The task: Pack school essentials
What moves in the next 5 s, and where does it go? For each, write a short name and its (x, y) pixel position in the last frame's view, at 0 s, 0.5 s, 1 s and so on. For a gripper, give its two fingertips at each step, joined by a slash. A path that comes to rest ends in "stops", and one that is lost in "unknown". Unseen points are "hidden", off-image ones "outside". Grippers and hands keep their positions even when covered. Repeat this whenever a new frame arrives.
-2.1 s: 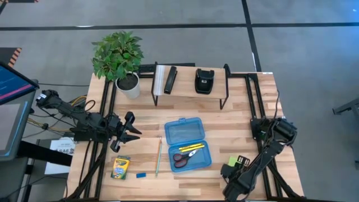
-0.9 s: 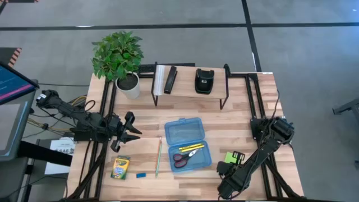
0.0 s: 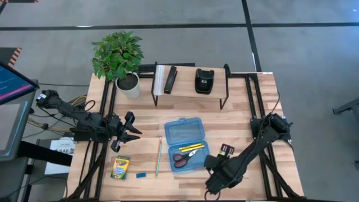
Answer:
green sticky note pad: hidden (224, 160) hidden hidden hidden hidden hidden hidden (221, 155) (207, 149) (195, 149)
robot's right gripper: (219, 162)/(220, 159) (219, 173)/(223, 162) (220, 168)/(225, 158) (220, 168)/(224, 159) (220, 169)/(225, 160) (222, 169)/(226, 161) (223, 166)/(224, 165) (224, 164)/(224, 164) (222, 159)/(222, 159) (201, 152)/(201, 152) (195, 155)/(195, 155)

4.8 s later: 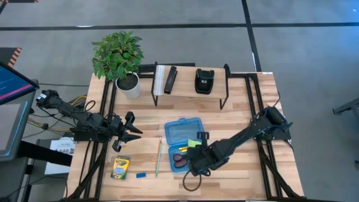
green sticky note pad: (194, 146) (196, 154) (195, 153) (195, 153) hidden hidden hidden (195, 154) stops
robot's left gripper: (142, 133)/(141, 137) (142, 133)/(141, 136) (142, 134)/(141, 137) (143, 137)/(142, 140) (142, 136)/(141, 139) (146, 140)/(145, 143) (148, 143)/(148, 147) stops
robot's right gripper: (195, 150)/(195, 150) (197, 157)/(197, 156) (194, 163)/(194, 153) (179, 165)/(178, 155) (178, 164)/(177, 156) (177, 160)/(176, 152) (174, 159)/(172, 151) (177, 144)/(176, 137) stops

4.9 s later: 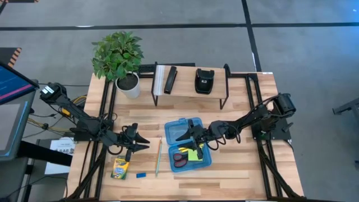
robot's left gripper: (150, 143)/(149, 147) (150, 143)/(149, 147) (150, 143)/(149, 146) (150, 143)/(149, 147) (151, 144)/(152, 148) (155, 154)/(157, 158) (156, 153)/(159, 157) (157, 151)/(159, 155) (155, 152)/(158, 156) (152, 152)/(155, 156) (155, 153)/(155, 153)

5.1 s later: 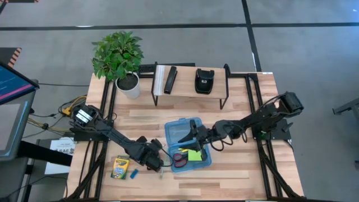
orange pencil: (155, 155) hidden hidden (186, 158) (188, 162) (191, 166) stops
robot's left gripper: (155, 152)/(155, 152) (158, 147)/(158, 147) (185, 157)/(185, 157) (192, 158)/(192, 158) (194, 155)/(194, 159) (183, 161)/(183, 167) (165, 165)/(167, 170) (163, 161)/(166, 165) (160, 159)/(163, 163) (156, 158)/(157, 159) (147, 151)/(147, 151)
robot's right gripper: (180, 147)/(178, 142) (192, 150)/(191, 144) (199, 148)/(198, 142) (198, 148)/(197, 141) (198, 148)/(197, 141) (198, 148)/(197, 141) (195, 147)/(194, 141) (189, 141)/(189, 135) stops

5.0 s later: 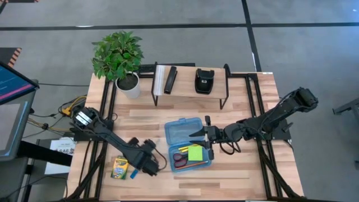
robot's left gripper: (147, 151)/(147, 151) (156, 150)/(156, 150) (179, 156)/(179, 156) (186, 158)/(186, 158) (188, 158)/(189, 162) (174, 153)/(175, 159) (148, 161)/(149, 167) (137, 165)/(141, 172) (133, 166)/(137, 173) (132, 170)/(136, 177) (134, 173)/(136, 176)
robot's right gripper: (189, 141)/(189, 135) (189, 139)/(189, 133) (189, 136)/(189, 130) stops

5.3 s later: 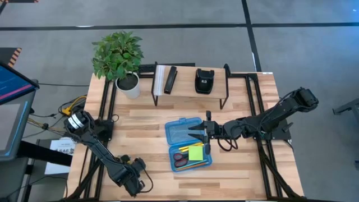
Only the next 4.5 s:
robot's left gripper: (137, 172)/(137, 173) (167, 164)/(167, 164) (169, 167)/(169, 168) (168, 166)/(165, 175) (170, 165)/(168, 173) (170, 167)/(168, 173) (167, 169)/(166, 170) (164, 165)/(164, 165) (163, 164)/(162, 167) (163, 161)/(161, 166)

